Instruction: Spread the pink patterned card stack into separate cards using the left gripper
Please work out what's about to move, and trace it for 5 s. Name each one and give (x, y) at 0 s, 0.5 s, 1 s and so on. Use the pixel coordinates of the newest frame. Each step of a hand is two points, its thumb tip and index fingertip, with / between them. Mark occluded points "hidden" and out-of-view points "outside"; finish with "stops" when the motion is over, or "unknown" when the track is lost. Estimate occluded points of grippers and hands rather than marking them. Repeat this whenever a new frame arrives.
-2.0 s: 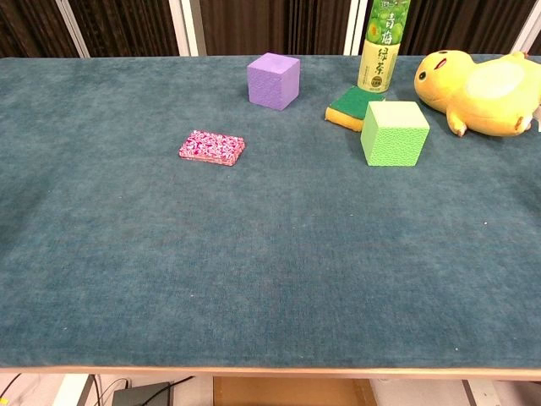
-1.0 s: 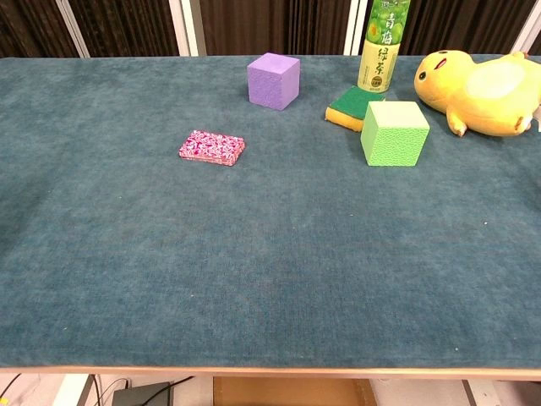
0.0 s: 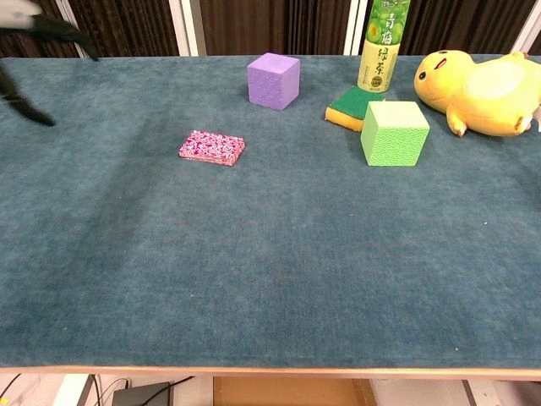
pink patterned card packet: (212, 146) (212, 146) (212, 146) (212, 146) (212, 146) (212, 146) (213, 144) (212, 140) (204, 139) (196, 141) (219, 151)
left robot hand: (53, 124)/(96, 59) (154, 142)/(183, 95) (185, 157)/(209, 118) (204, 162)/(225, 130) (205, 162)/(224, 133) (205, 164)/(223, 135) (207, 160)/(223, 133) (206, 155)/(224, 129) (198, 154)/(217, 127) (191, 158)/(210, 129) (215, 168)/(235, 138)

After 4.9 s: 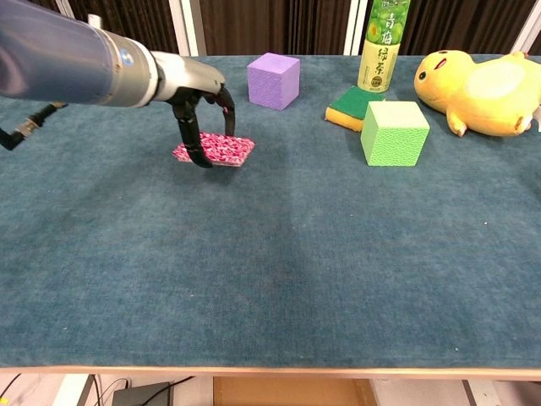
pink patterned card packet: (214, 149) (242, 157) (256, 166) (266, 173) (267, 178) stops
left robot hand: (210, 167)/(230, 136) (237, 175)/(254, 145) (252, 183)/(269, 153) (264, 187)/(280, 157) (258, 176)/(278, 142) (204, 144)/(227, 110) (188, 148)/(210, 115) (198, 157)/(217, 126) (208, 161)/(225, 131) (211, 163)/(226, 135) (212, 164)/(227, 136)

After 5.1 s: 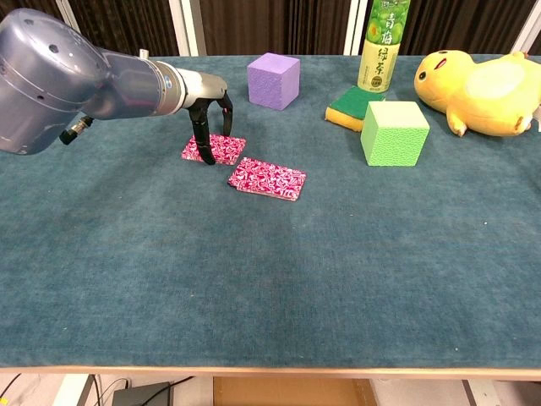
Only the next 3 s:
pink patterned card packet: (214, 149) (212, 144) (209, 142) (177, 129) (133, 156) (161, 179) (164, 184)
left robot hand: (212, 164)/(227, 136) (209, 160)/(224, 133) (207, 156)/(221, 130) (172, 144)/(190, 117) (128, 173)/(150, 145) (156, 196)/(176, 167) (156, 188)/(188, 143)

